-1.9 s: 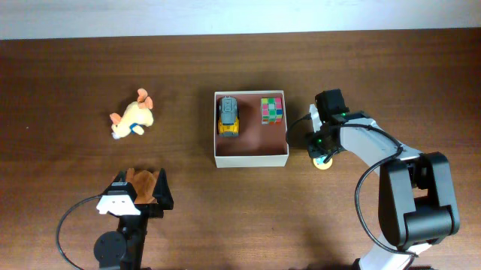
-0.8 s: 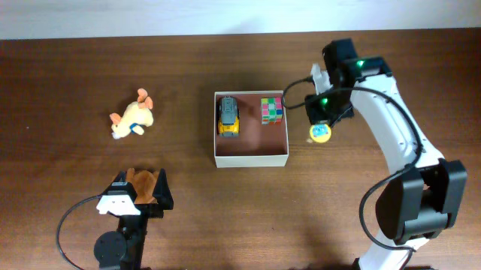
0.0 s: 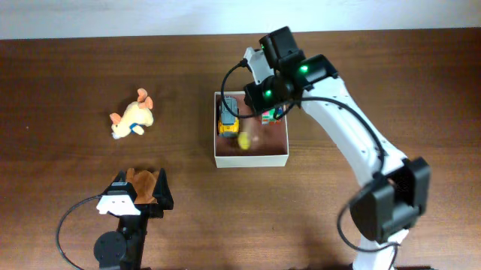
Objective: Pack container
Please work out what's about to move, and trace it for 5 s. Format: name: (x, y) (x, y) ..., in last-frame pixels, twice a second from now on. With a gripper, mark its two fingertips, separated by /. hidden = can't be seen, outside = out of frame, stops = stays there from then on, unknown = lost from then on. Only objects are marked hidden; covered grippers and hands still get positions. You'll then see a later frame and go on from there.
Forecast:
yellow rattle drum with wooden handle: (247, 140) (253, 138) hidden hidden hidden hidden hidden (253, 132) stops
robot's right gripper: (246, 102)/(250, 100) (250, 121)/(254, 120) (246, 152)/(249, 150) (245, 149)/(248, 148) (245, 148)/(248, 146) (251, 144)/(255, 143) (248, 131)/(252, 130) (249, 119)/(253, 118) (248, 115)/(252, 114) (249, 113)/(259, 110) (253, 129)/(264, 125)

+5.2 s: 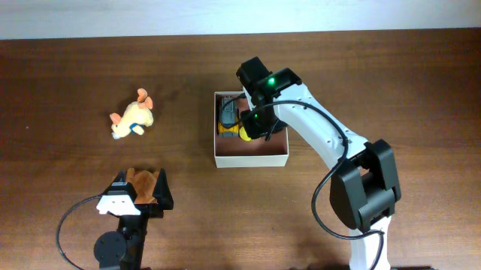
robot's left gripper: (125, 172)/(162, 170) (125, 172)/(162, 170) (125, 172)/(162, 170) (125, 172)/(162, 170) (125, 172)/(162, 170) (112, 172)/(151, 166) (121, 150)/(160, 145) (133, 162)/(168, 155) (133, 175)/(164, 168) (145, 179)/(150, 178) (147, 180)/(147, 180)
robot's right gripper: (253, 134)/(264, 131) (251, 143)/(262, 140) (242, 101)/(257, 98) (331, 67)/(364, 76) (388, 79)/(422, 100) (384, 77)/(417, 100) stops

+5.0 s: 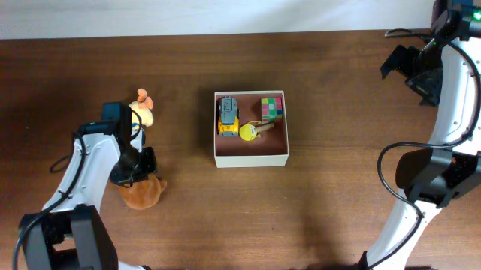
brown plush toy: (141, 191) (155, 167) (193, 136) (231, 132) (260, 134) (268, 139) (264, 139) stops
robot's left gripper: (147, 180)/(147, 180) (147, 154)/(147, 154) (193, 117)/(193, 117) (248, 113)/(248, 113) (264, 114)/(264, 114) (268, 124)/(273, 124) (256, 122)/(283, 123) (148, 99)/(187, 91) (112, 105)/(147, 100) (143, 115)/(143, 115) (143, 121)/(143, 121)

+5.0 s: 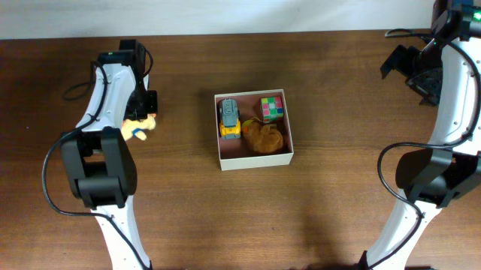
yellow plush duck: (135, 124) (139, 107) (208, 115) (244, 131) (242, 140) (239, 140) (238, 140) (237, 140) (235, 141) stops
robot's left gripper: (143, 121)/(143, 121) (146, 99)/(146, 99) (218, 105)/(218, 105) (260, 125)/(260, 125) (248, 136)/(253, 137) (241, 130)/(255, 134) (248, 135)/(248, 135) (245, 137)/(245, 137) (244, 139)/(244, 139) (244, 138)/(244, 138) (248, 111)/(248, 111)

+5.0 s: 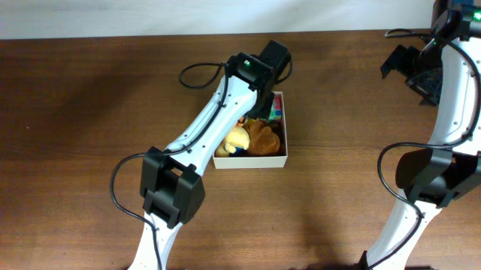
robot's left gripper: (247, 110)/(247, 110) (220, 90)/(220, 90) (223, 98)/(223, 98) (224, 104)/(224, 104) (227, 90)/(227, 90) (232, 88)/(233, 88) (218, 81)/(257, 84) (158, 50)/(207, 51) (94, 32)/(148, 24) (109, 137)/(153, 134) (125, 172)/(164, 170)

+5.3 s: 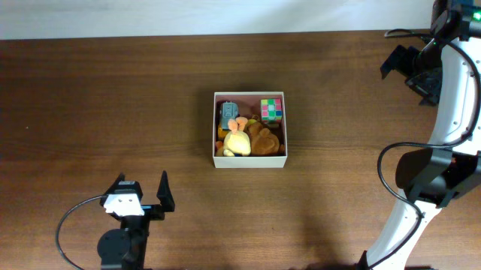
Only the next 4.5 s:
robot's right gripper: (384, 78)/(417, 100) (384, 78)/(417, 100) (384, 78)/(417, 100) (356, 68)/(394, 87) (345, 44)/(386, 59) (347, 131)/(383, 137) (341, 158)/(376, 161) (332, 165)/(367, 166) stops

